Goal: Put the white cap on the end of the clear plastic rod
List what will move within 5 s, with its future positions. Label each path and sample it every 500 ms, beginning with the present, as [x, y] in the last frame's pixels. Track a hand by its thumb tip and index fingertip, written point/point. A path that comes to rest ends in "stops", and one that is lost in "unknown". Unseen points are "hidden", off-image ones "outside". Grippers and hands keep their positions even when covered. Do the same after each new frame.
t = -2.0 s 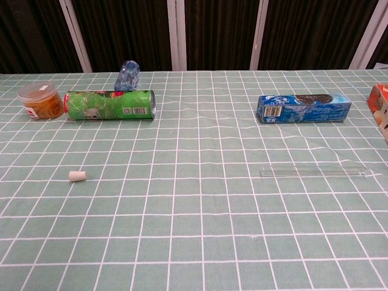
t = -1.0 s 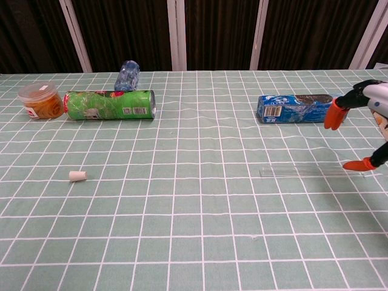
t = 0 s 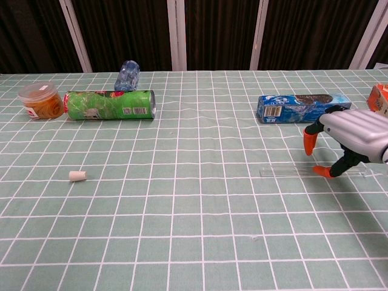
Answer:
clear plastic tube: [313, 172] [313, 172] [313, 172] [319, 170] [321, 170] [326, 168] [325, 162] [324, 149] [324, 134] [324, 123] [327, 121]
right robot hand: [314, 169]/[309, 154] [317, 171]/[313, 161] [317, 175]/[313, 165] [323, 175]/[318, 165] [327, 175]/[321, 164] [334, 173]/[329, 163] [333, 166]/[329, 156] [330, 157]/[328, 146] [329, 143]/[328, 133] [330, 133]/[330, 123] [333, 132]/[333, 121]

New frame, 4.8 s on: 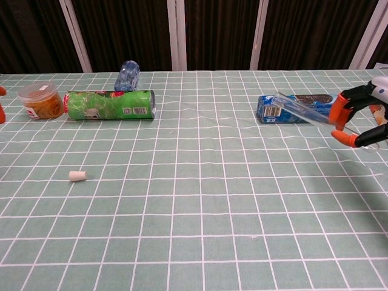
white cap: [78, 176] [78, 176] [78, 176] [78, 176] [78, 176] [80, 173] [93, 142] [130, 77] [170, 27] [178, 27] [185, 33]
clear plastic tube: [326, 122] [329, 120] [330, 118] [329, 118] [330, 118] [331, 118] [331, 116] [316, 100] [297, 83] [300, 75] [298, 69]
left robot hand: [0, 152]/[2, 122] [36, 169]/[42, 145] [64, 180]/[71, 161] [72, 182]/[77, 167] [74, 182]/[77, 169] [76, 179]/[79, 167] [89, 148]/[93, 137] [125, 82]/[130, 71] [164, 31]/[171, 20] [171, 31]/[179, 20] [178, 36]/[187, 26]
right robot hand: [332, 133]/[332, 122] [335, 130]/[334, 119] [335, 129]/[335, 118] [335, 129]/[335, 118] [336, 128]/[336, 118] [336, 128]/[336, 118] [336, 126]/[336, 116] [322, 111]/[322, 100] [303, 93]/[303, 82] [304, 83]/[305, 73] [303, 77]/[304, 66]

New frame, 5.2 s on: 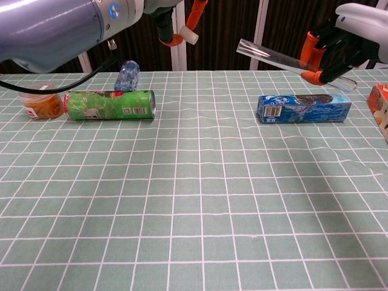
white cap: [189, 35] [199, 30] [204, 28] [203, 30] [205, 34] [207, 37] [207, 38] [209, 41] [211, 39] [216, 40] [218, 40]
clear plastic tube: [297, 66] [291, 75] [284, 73] [281, 74] [279, 75] stops
left robot hand: [181, 39]/[190, 28] [192, 33]/[201, 24] [198, 30]/[207, 21] [197, 32]/[206, 24] [199, 36]/[208, 27] [200, 39]/[210, 31] [201, 40]/[210, 32] [202, 42]/[212, 34] [204, 41]/[214, 33] [209, 42]/[219, 34] [211, 41]/[221, 33]
right robot hand: [302, 75]/[303, 64] [296, 83]/[296, 73] [289, 82]/[290, 73] [285, 82]/[287, 73] [282, 83]/[284, 75] [282, 84]/[284, 76] stops

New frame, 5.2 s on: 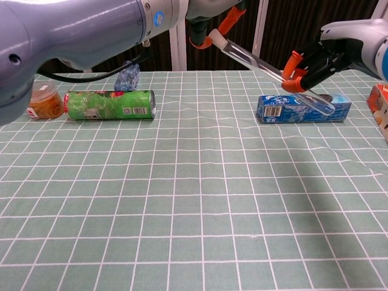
white cap: [218, 39] [222, 40] [227, 37] [229, 37] [230, 48] [237, 86] [237, 147] [233, 171] stops
clear plastic tube: [278, 78] [278, 79] [279, 78] [280, 77] [285, 82] [299, 110] [301, 155] [297, 173] [295, 175] [293, 177] [291, 178]
left robot hand: [212, 41]/[221, 33] [215, 41]/[225, 34] [221, 39]/[230, 31] [223, 39]/[241, 24] [222, 40]/[255, 10] [209, 35]/[240, 1] [157, 32]/[179, 0] [115, 28]/[129, 0] [75, 17]/[83, 0] [27, 1]/[30, 0] outside
right robot hand: [283, 85]/[284, 78] [282, 86]/[284, 80] [281, 86]/[284, 80] [282, 84]/[285, 78] [287, 88]/[290, 81] [298, 114]/[300, 107] [299, 159]/[300, 152] [296, 178]/[295, 170] [320, 172]/[313, 142] [361, 162]/[344, 96] outside

